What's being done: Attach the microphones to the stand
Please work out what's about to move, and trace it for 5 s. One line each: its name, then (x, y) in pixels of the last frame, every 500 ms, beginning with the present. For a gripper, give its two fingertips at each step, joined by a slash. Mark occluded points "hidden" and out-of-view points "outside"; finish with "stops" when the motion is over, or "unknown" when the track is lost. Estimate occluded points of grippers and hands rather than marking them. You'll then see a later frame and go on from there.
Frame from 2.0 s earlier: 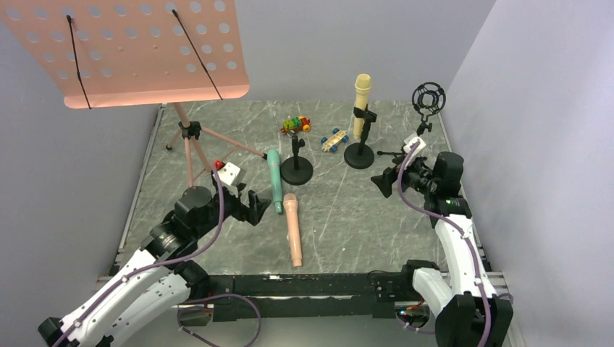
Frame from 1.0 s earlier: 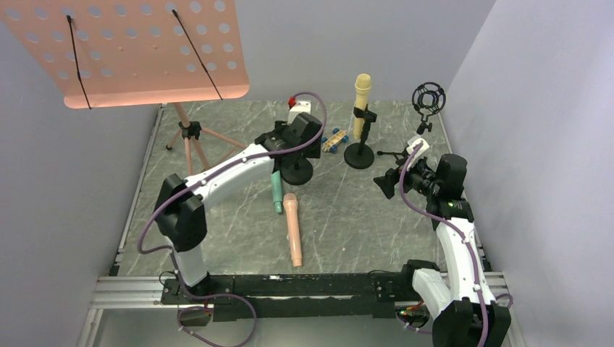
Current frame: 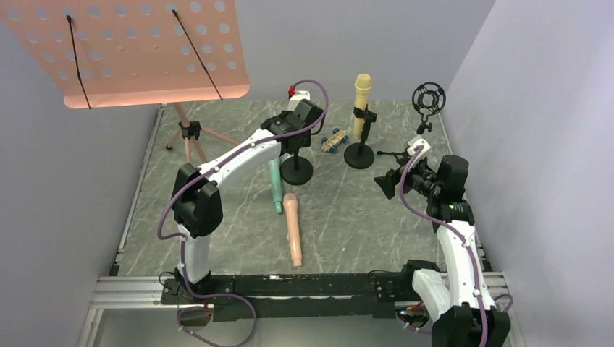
black round-base microphone stand: (296, 160) (297, 160) (308, 163) (334, 184) (335, 199) stops
robot's left gripper: (291, 138)/(301, 138) (296, 136)/(299, 137) (312, 145)/(316, 147) (343, 162)/(343, 166) (341, 182)/(339, 186) (340, 179)/(336, 196) (324, 161)/(324, 193) (280, 184)/(290, 215) (268, 181)/(281, 210) stops
robot's right gripper: (375, 177)/(396, 161) (375, 177)/(396, 160) (375, 177)/(397, 160) (375, 177)/(397, 160) (375, 177)/(397, 160) (375, 178)/(396, 160) (367, 191)/(383, 169) (368, 196)/(373, 177) (362, 187)/(362, 187) (354, 187)/(354, 187) (353, 185)/(353, 185)

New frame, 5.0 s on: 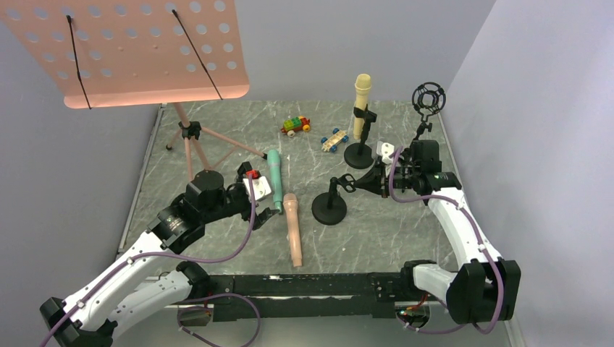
pink microphone: (294, 229) (294, 229) (294, 229) (294, 229) (294, 229) (294, 229) (294, 229) (294, 229) (293, 228) (293, 206) (313, 168)
robot's left gripper: (266, 180)/(279, 209) (266, 180)/(279, 209) (265, 179)/(279, 209) (265, 179)/(279, 208) (266, 179)/(280, 208) (278, 206)/(296, 220) (280, 216)/(305, 215) (282, 220)/(298, 218) (288, 216)/(298, 216) (288, 197)/(298, 200) (320, 155)/(328, 164)

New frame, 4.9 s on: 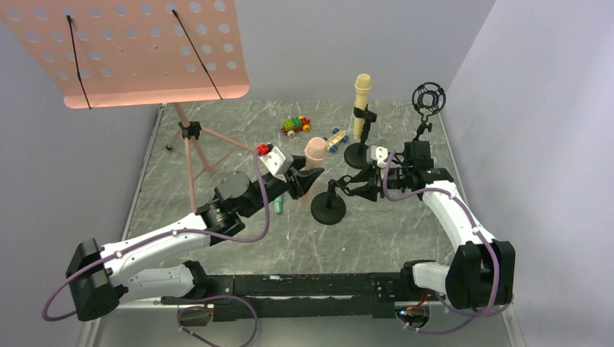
pink microphone: (311, 171) (334, 147) (336, 146) (335, 148) (335, 152) (334, 157) (333, 160) (333, 164) (337, 171) (339, 177) (338, 178)
robot's left gripper: (315, 159)/(323, 168) (337, 132)/(345, 142) (339, 132)/(346, 141) (337, 135)/(344, 143) (336, 140)/(343, 147) (335, 147)/(342, 154) (334, 150)/(340, 157) (334, 153)/(340, 159) (338, 160)/(344, 166) (340, 166)/(346, 172) (336, 163)/(348, 176)

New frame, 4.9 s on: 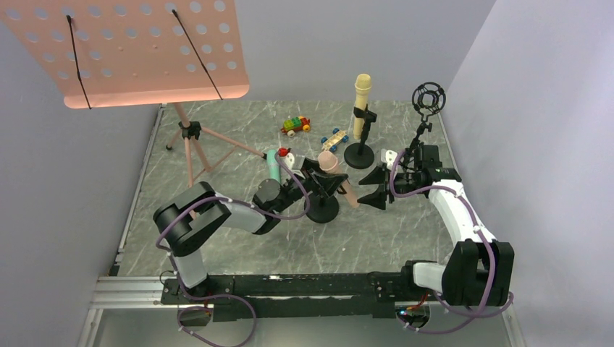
black round-base microphone stand: (323, 200) (323, 200) (323, 200) (323, 200) (323, 200) (323, 199) (334, 174) (329, 162) (325, 157) (320, 149) (318, 148)
pink microphone: (338, 178) (339, 178) (339, 178) (339, 178) (339, 178) (339, 177) (336, 151) (324, 134) (323, 128) (321, 120) (321, 121)
robot's left gripper: (338, 164)/(348, 175) (328, 156)/(345, 174) (295, 175)/(312, 199) (278, 215)/(290, 237) stops
robot's right gripper: (357, 200)/(358, 183) (360, 200)/(362, 183) (363, 206)/(365, 180) (341, 197)/(342, 169) (332, 194)/(334, 173) (332, 190)/(334, 179) (328, 158)/(334, 149) (313, 143)/(321, 136) (315, 133)/(323, 128) (311, 124)/(320, 120) (312, 127)/(320, 122)

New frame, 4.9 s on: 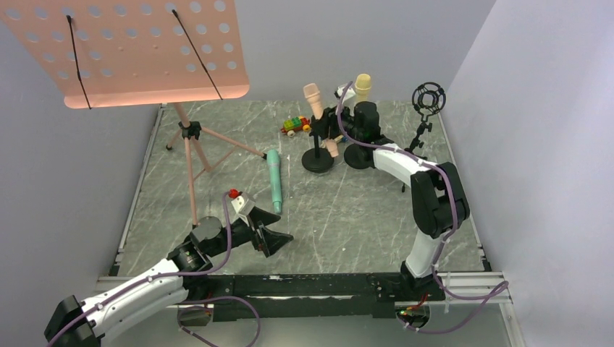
pink microphone: (320, 119) (328, 136) stops
black tripod stand with shock mount: (416, 134) (416, 134) (416, 134) (416, 134) (416, 134) (416, 134) (416, 134) (415, 134) (399, 146) (367, 157) (335, 162)
robot's left gripper: (280, 218)/(292, 236) (280, 218)/(292, 236) (274, 208)/(289, 228) (250, 171)/(273, 190) (240, 184)/(262, 205) stops
robot's right gripper: (311, 124)/(319, 120) (314, 143)/(327, 133) (326, 143)/(344, 125) (390, 133)/(417, 122) (418, 141)/(440, 146) (415, 138)/(433, 140) (410, 135)/(426, 136) (408, 131)/(416, 131) (402, 138)/(409, 136) (355, 165)/(358, 160) (326, 165)/(328, 159)

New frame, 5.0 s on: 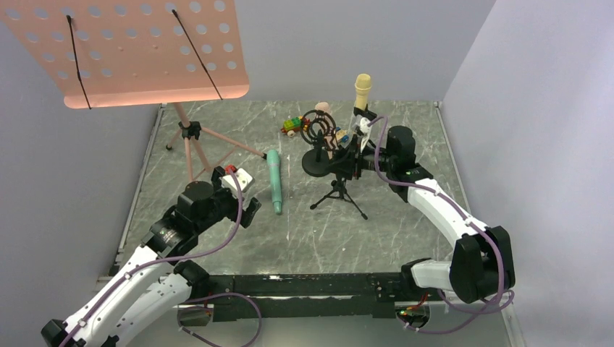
teal microphone: (275, 181) (275, 181) (275, 181) (275, 181) (274, 184) (272, 187) (271, 191) (275, 204) (303, 212) (318, 210) (328, 207)
black tripod stand with shock mount: (333, 163) (336, 178) (344, 177) stops
robot's left gripper: (237, 183)/(260, 204) (237, 183)/(260, 204) (238, 183)/(260, 204) (253, 189)/(276, 202) (268, 181)/(288, 182) (270, 184)/(281, 184) (266, 192)/(275, 195) (267, 209)/(272, 218) (299, 216)/(299, 228) (323, 212)/(324, 223) (327, 208)/(328, 219)
robot's right gripper: (325, 167)/(327, 162) (328, 186)/(329, 180) (341, 192)/(349, 173) (371, 194)/(385, 169) (386, 191)/(404, 170) (389, 191)/(408, 171) (388, 195)/(405, 173) (377, 198)/(388, 170) (351, 212)/(348, 179) (344, 215)/(338, 181) (343, 211)/(338, 185)

